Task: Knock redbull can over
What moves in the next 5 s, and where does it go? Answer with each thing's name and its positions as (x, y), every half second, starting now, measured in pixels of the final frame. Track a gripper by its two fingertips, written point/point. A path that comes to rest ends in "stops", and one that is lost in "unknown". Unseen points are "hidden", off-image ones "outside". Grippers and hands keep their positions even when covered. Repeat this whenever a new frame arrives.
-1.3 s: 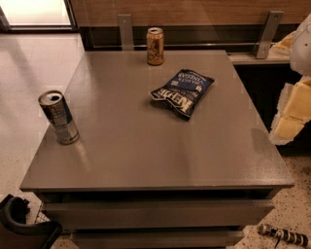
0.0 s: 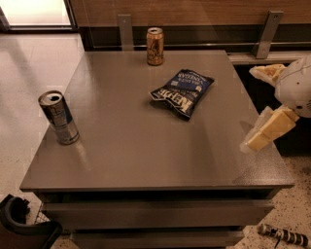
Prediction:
silver and blue Red Bull can: (60, 118) (60, 118) (60, 118) (60, 118) (60, 118) (60, 118) (60, 118) (60, 118) (58, 120) (54, 123) (53, 124)
robot gripper: (244, 148)/(252, 71) (211, 134)/(224, 61) (190, 126)/(205, 55) (172, 124)/(187, 55) (125, 131)/(148, 61) (87, 138)/(111, 69) (62, 145)/(88, 79) (46, 151)/(72, 86) (40, 143)/(62, 91) (37, 130)/(53, 99) (36, 125)/(50, 102)

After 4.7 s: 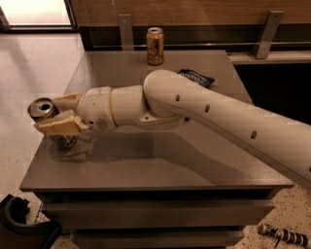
silver and blue Red Bull can: (53, 124) (53, 124) (53, 124) (64, 109) (71, 101) (76, 98) (77, 106) (87, 115) (99, 123) (88, 125) (78, 127)
robot gripper: (36, 126)/(50, 102) (36, 125)/(50, 102) (36, 124)/(50, 101) (46, 112)/(56, 88) (52, 106)/(60, 85) (56, 105)/(63, 87) (58, 112)/(63, 96) (68, 123)/(72, 107) (83, 132)/(85, 116) (72, 140)/(77, 116) (62, 147)/(69, 116)

